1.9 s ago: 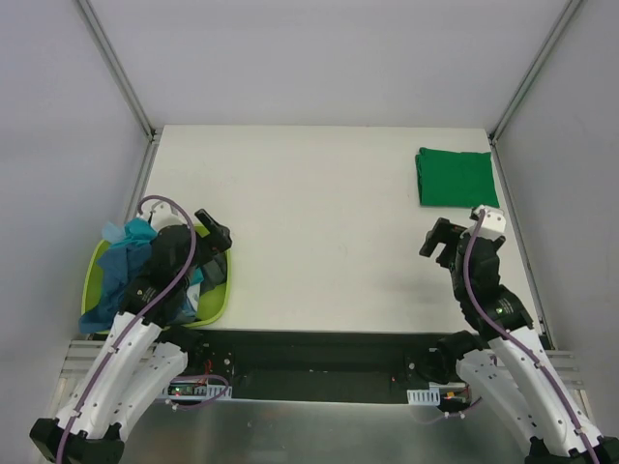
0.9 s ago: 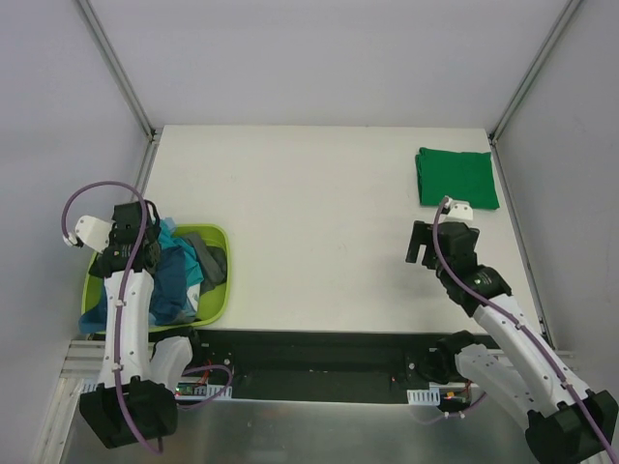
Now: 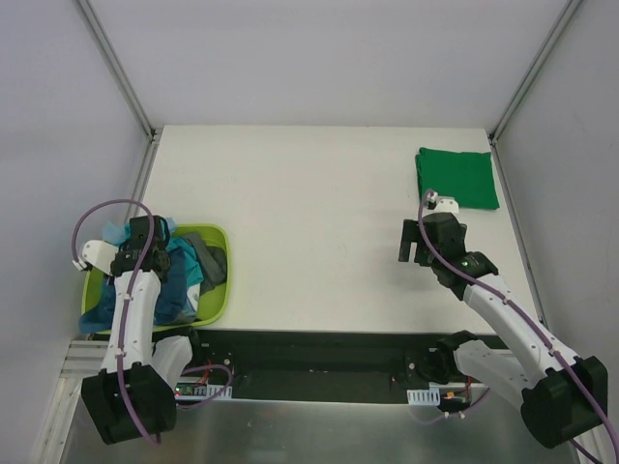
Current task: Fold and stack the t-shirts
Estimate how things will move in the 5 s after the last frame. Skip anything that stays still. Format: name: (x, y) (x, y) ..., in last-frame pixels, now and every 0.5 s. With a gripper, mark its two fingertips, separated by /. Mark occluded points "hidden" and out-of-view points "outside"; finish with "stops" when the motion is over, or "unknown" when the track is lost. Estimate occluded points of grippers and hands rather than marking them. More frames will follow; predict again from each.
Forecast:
dark blue t-shirt: (135, 285) (128, 258) (189, 185) (303, 204) (364, 227) (368, 240) (368, 240) (368, 240) (362, 238) (352, 235) (350, 226)
robot's left gripper: (132, 280)/(132, 279) (97, 226)/(97, 226) (229, 121)/(230, 121) (336, 111)/(336, 111) (252, 203)/(283, 198) (274, 207)/(303, 204) (296, 216)/(320, 219) (306, 212)/(306, 212) (276, 211)/(277, 211) (267, 215)/(267, 215) (248, 167)/(248, 167)
robot's right gripper: (406, 248)/(440, 250) (408, 245)/(443, 248) (420, 237)/(455, 243) (433, 239)/(469, 249) (429, 256)/(464, 267) (415, 267)/(447, 279) (419, 265)/(448, 282) (416, 264)/(444, 282) (417, 264)/(444, 283) (420, 264)/(423, 266) (438, 208)/(438, 208)

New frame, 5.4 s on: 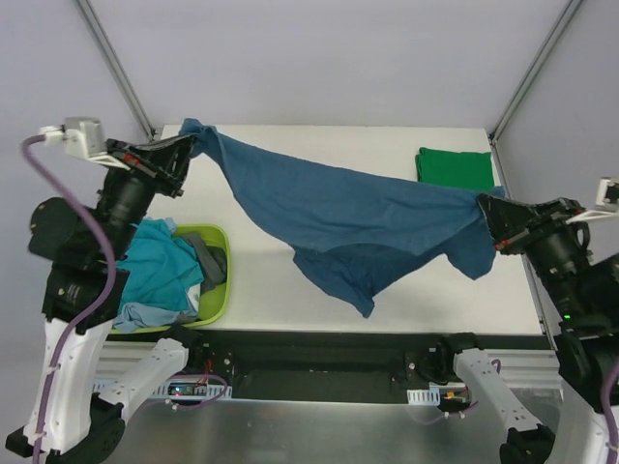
dark blue t-shirt: (356, 215) (332, 212) (342, 139) (356, 158) (366, 214) (372, 229) (372, 230) (375, 232) (382, 236) (383, 237) (379, 228)
robot's left gripper: (194, 131)/(194, 131) (203, 70)/(204, 70) (206, 26)/(207, 26) (246, 211)/(247, 211) (312, 313)/(313, 313) (344, 300)/(369, 320) (284, 229)/(316, 233) (287, 223)/(315, 220) (295, 258)/(322, 257) (285, 250)/(315, 249) (278, 239)/(307, 234)
robot's right gripper: (482, 191)/(482, 191) (477, 132)/(477, 132) (478, 42)/(478, 42) (465, 160)/(465, 160) (473, 221)/(475, 221) (479, 193)/(512, 206) (386, 258)/(419, 265) (379, 274)/(410, 283) (413, 239)/(441, 253) (414, 241)/(444, 253) (409, 268)/(438, 283)

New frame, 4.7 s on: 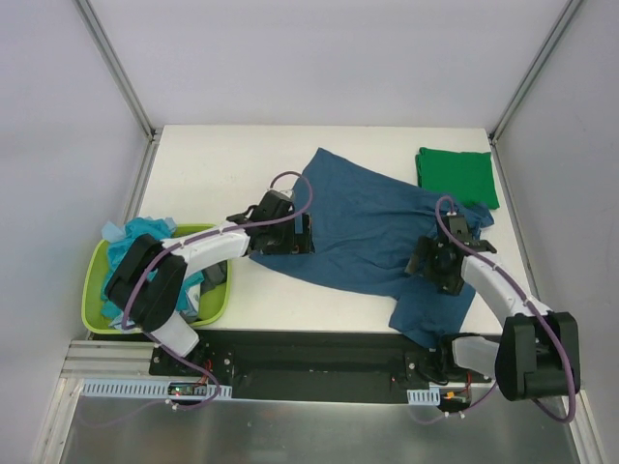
dark blue t-shirt: (382, 237) (377, 224) (375, 220) (375, 222) (375, 222) (373, 218) stops
robot's left gripper: (284, 251)/(313, 249) (274, 226)/(302, 219) (274, 223)/(301, 216) (275, 222)/(302, 214) (274, 221)/(301, 214) (271, 219)/(298, 213) (259, 194)/(286, 187) (262, 207)/(290, 201) (337, 246)/(363, 248) (367, 255)/(390, 253) (363, 249)/(388, 247)
robot's right gripper: (408, 276)/(438, 290) (409, 245)/(438, 259) (400, 258)/(429, 271) (400, 282)/(429, 300) (404, 295)/(433, 315) (400, 286)/(431, 297) (368, 315)/(394, 321) (375, 317)/(400, 317) (390, 320)/(393, 320) (393, 326)/(394, 326) (386, 341)/(400, 337)

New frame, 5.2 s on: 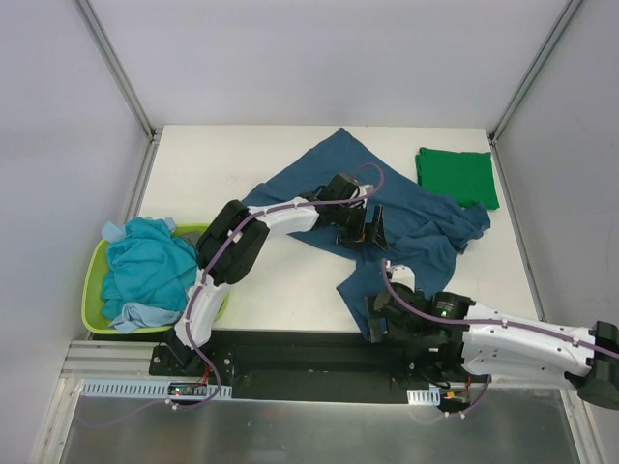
robot's left gripper: (363, 249)/(387, 248) (354, 232)/(378, 232) (279, 227)/(306, 220) (253, 227)/(282, 218) (250, 229)/(266, 223) (257, 228)/(258, 228) (256, 228)/(257, 228) (254, 227)/(255, 227) stops
robot's right gripper: (371, 332)/(403, 326) (373, 301)/(405, 301) (384, 282)/(415, 291) (419, 261)/(448, 277) (428, 260)/(457, 277) (431, 266)/(460, 284) (398, 316)/(430, 325) (388, 316)/(421, 318) (391, 315)/(424, 314) (391, 321)/(416, 320) (376, 312)/(396, 310)

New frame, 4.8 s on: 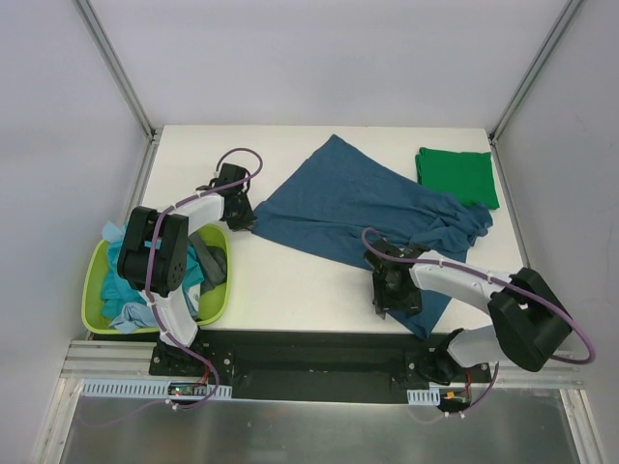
dark blue t-shirt: (378, 223) (376, 223) (375, 224) (375, 225) (375, 224) (378, 210) (395, 200) (393, 214) (366, 239) (350, 246) (346, 242)
robot's left gripper: (252, 227)/(252, 227) (250, 227)/(251, 227) (249, 226)/(249, 226) (249, 226)/(249, 226) (247, 226)/(248, 226) (243, 187)/(243, 187) (215, 122)/(215, 122) (191, 110)/(191, 110) (249, 128)/(249, 128) (255, 159)/(256, 159) (243, 152)/(244, 152)
robot's right gripper: (385, 316)/(407, 315) (358, 299)/(377, 298) (376, 311)/(396, 310) (382, 324)/(401, 323) (392, 320)/(392, 320) (449, 226)/(449, 226) (556, 151)/(556, 151) outside (443, 100)/(443, 100) (408, 145)/(408, 145) (406, 142)/(407, 142)

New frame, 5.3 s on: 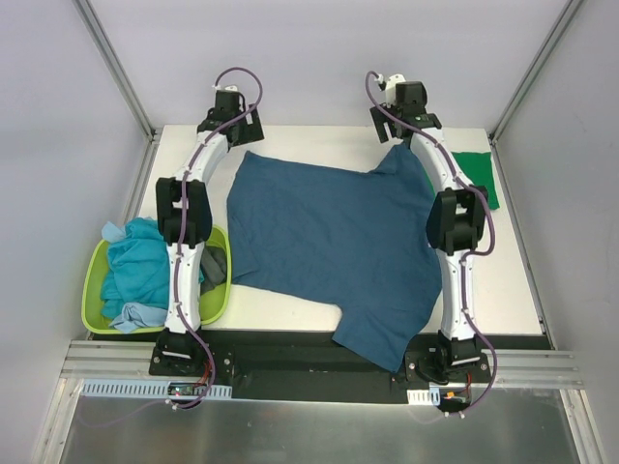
dark blue t-shirt: (343, 241) (343, 241) (343, 241) (345, 239) (345, 237) (342, 237) (342, 237) (350, 238) (360, 241) stops
robot's left gripper: (233, 141)/(259, 135) (257, 167)/(285, 162) (266, 222)/(293, 218) (262, 222)/(289, 217) (259, 220)/(286, 215) (255, 219)/(283, 213) (256, 219)/(283, 213) (267, 223)/(295, 218) (265, 240)/(297, 244) (265, 262)/(284, 265) (271, 270)/(282, 272)
robot's right gripper: (387, 132)/(414, 122) (428, 191)/(458, 203) (419, 215)/(443, 229) (422, 223)/(426, 225) (443, 218)/(447, 219) (414, 220)/(431, 220) (398, 239)/(421, 247) (422, 229)/(443, 243) (435, 224)/(463, 241) (431, 240)/(458, 258) (431, 241)/(458, 259)

